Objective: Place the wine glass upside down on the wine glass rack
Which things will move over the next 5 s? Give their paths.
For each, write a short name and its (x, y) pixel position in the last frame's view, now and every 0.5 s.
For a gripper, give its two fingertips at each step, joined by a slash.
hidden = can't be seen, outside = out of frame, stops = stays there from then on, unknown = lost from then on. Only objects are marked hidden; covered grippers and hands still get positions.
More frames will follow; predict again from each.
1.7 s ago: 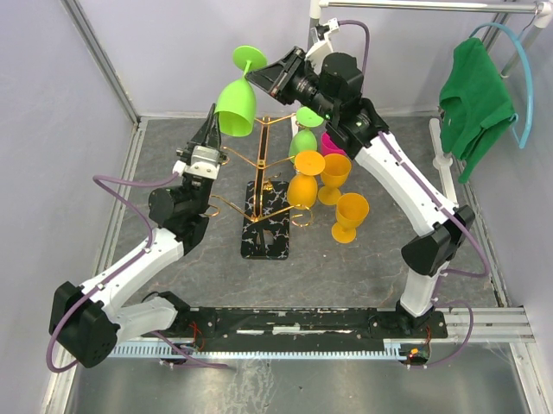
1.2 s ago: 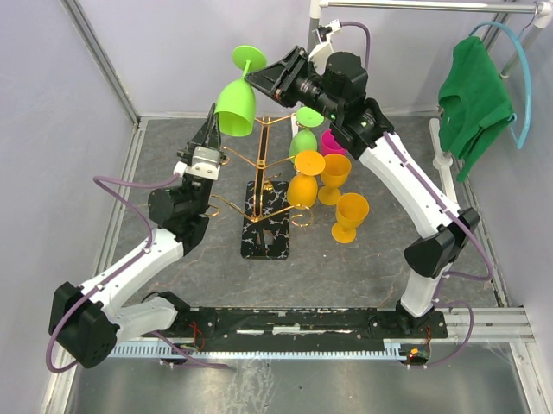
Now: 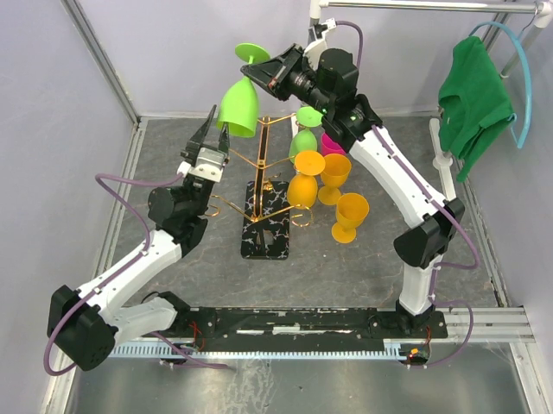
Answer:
green wine glass: (241, 96) (283, 106) (321, 134) (349, 200) (349, 232) (335, 237) (317, 241) (303, 239) (300, 224) (308, 215) (318, 211)
robot's left gripper: (218, 105)/(230, 109) (205, 116)/(236, 130) (190, 85)/(228, 93) (166, 87)/(199, 86) (166, 88)/(199, 86) (164, 97)/(197, 95) stops
robot's right gripper: (244, 71)/(244, 71) (275, 56)/(275, 56) (327, 108)/(327, 108) (344, 186)/(344, 186) (335, 217)/(335, 217) (323, 222)/(323, 222) (303, 229)/(303, 229) (293, 228)/(293, 228) (296, 210)/(296, 210) (307, 200)/(307, 200) (317, 196)/(317, 196)

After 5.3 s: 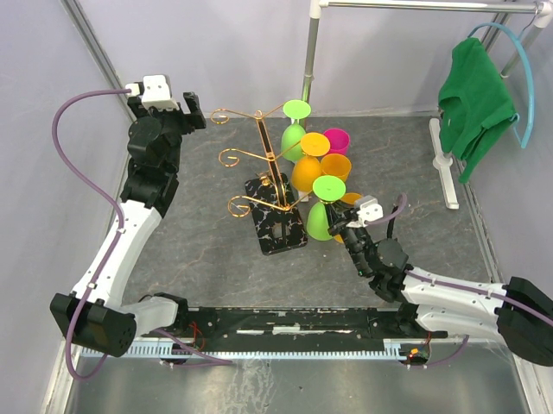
pink wine glass: (334, 148) (334, 148) (334, 148) (334, 148) (334, 148) (334, 148) (334, 148) (334, 148) (335, 149) (345, 140) (372, 105)
robot's left gripper: (161, 99)/(195, 96) (163, 103)/(196, 100) (163, 103)/(196, 100) (163, 103)/(196, 100) (167, 104)/(200, 101) (169, 100)/(203, 98) (169, 101)/(202, 99) (174, 103)/(206, 102) (174, 98)/(207, 97) (182, 84)/(213, 78) (188, 78)/(214, 60)
robot's right gripper: (324, 194)/(324, 194) (329, 202)/(329, 202) (315, 215)/(324, 207) (344, 223)/(361, 211) (366, 177)/(389, 172) (361, 132)/(381, 130) (341, 134)/(353, 134) (341, 130)/(353, 129) (346, 140)/(348, 140) (363, 133)/(363, 133) (402, 89)/(402, 89)

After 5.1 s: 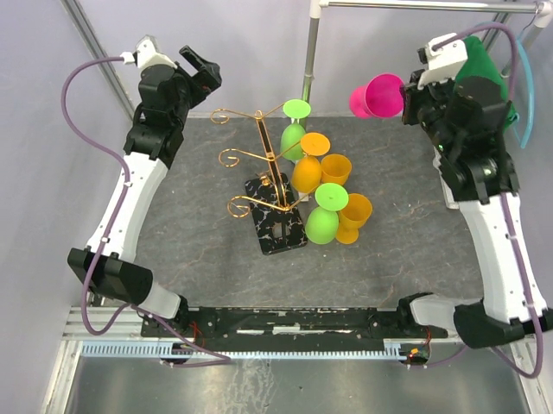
pink wine glass: (378, 97) (327, 92) (281, 87) (236, 82) (226, 88) (225, 92) (224, 92) (222, 91) (196, 85) (175, 101) (189, 126)
robot's left gripper: (191, 84)/(215, 65) (196, 87)/(205, 59) (200, 80)/(201, 51) (208, 87)/(208, 61) (211, 91)/(210, 67) (210, 89)/(209, 72) (208, 85)/(207, 75) (206, 79)/(206, 74) (178, 72)/(177, 69) (151, 80)/(154, 78) (168, 121)/(171, 121)
robot's right gripper: (402, 86)/(402, 86) (351, 68)/(351, 68) (285, 79)/(285, 79) (261, 73)/(261, 73) (250, 78)/(250, 78) (250, 82)/(250, 82) (247, 85)/(247, 85) (247, 86)/(247, 86) (254, 105)/(271, 86) (280, 111)/(305, 89) (294, 122)/(320, 102)

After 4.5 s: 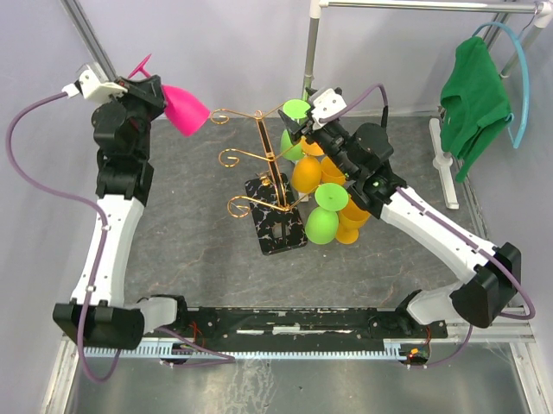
pink wine glass: (175, 101) (189, 126) (202, 148) (213, 153) (229, 145) (235, 137) (233, 136) (230, 140) stops
robot's left gripper: (153, 78)/(155, 76) (165, 120)/(168, 119) (200, 128)/(202, 128) (210, 135)/(212, 135) (225, 129)/(227, 129) (235, 121)/(237, 122) (226, 118)/(227, 118) (216, 122)/(218, 123) (228, 126)/(230, 127) (218, 131)/(233, 135) (200, 147)/(222, 150)
robot's right gripper: (279, 110)/(304, 89) (294, 122)/(319, 101) (301, 127)/(327, 107) (301, 128)/(327, 108) (299, 130)/(324, 110) (298, 132)/(322, 113) (298, 131)/(322, 112) (297, 132)/(321, 112) (297, 132)/(321, 113) (305, 130)/(333, 113) (348, 110)/(380, 105)

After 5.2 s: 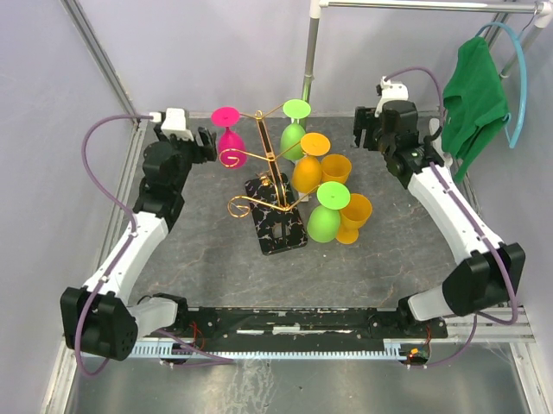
orange wine glass: (334, 178) (334, 178) (336, 178) (348, 159) (369, 103) (316, 86) (258, 83) (241, 85) (231, 93) stops
robot's left gripper: (188, 131)/(214, 132) (178, 110)/(210, 112) (178, 105)/(211, 105) (181, 100)/(213, 98) (196, 89)/(225, 82) (208, 75)/(223, 54) (220, 85)/(220, 57) (225, 86)/(220, 62) (224, 84)/(221, 66) (223, 82)/(220, 69) (218, 76)/(218, 73)
robot's right gripper: (353, 133)/(380, 132) (343, 153)/(366, 153) (344, 168)/(356, 168) (363, 162)/(363, 162) (392, 93)/(392, 93) (354, 68)/(354, 68) (273, 75)/(273, 75) (264, 72)/(264, 72) (252, 85)/(252, 85) (248, 88)/(248, 88) (247, 89)/(247, 89)

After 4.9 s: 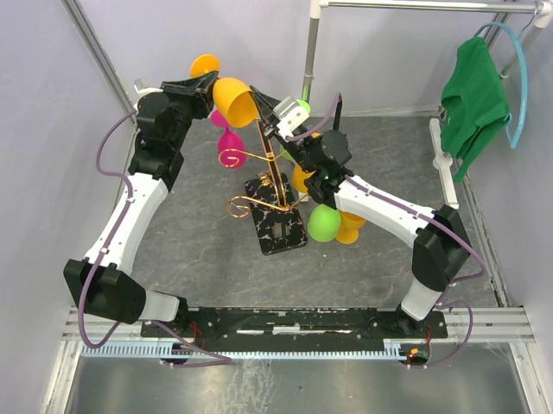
orange wine glass: (228, 93) (230, 92) (196, 79) (174, 143) (191, 172) (208, 191) (223, 189) (240, 187) (235, 183) (229, 179) (230, 182)
robot's left gripper: (219, 77)/(218, 73) (215, 69)/(215, 66) (179, 51)/(179, 50) (164, 110)/(167, 110) (194, 161)/(196, 161) (208, 168)/(211, 169) (228, 169)/(230, 171) (240, 168)/(242, 169) (237, 156)/(239, 157) (226, 157)/(228, 158) (231, 165)/(233, 166)
robot's right gripper: (247, 89)/(247, 89) (249, 109)/(256, 101) (276, 123)/(295, 106) (295, 119)/(318, 101) (297, 122)/(319, 104) (297, 124)/(319, 106) (297, 125)/(319, 107) (296, 126)/(318, 108) (297, 127)/(319, 109) stops

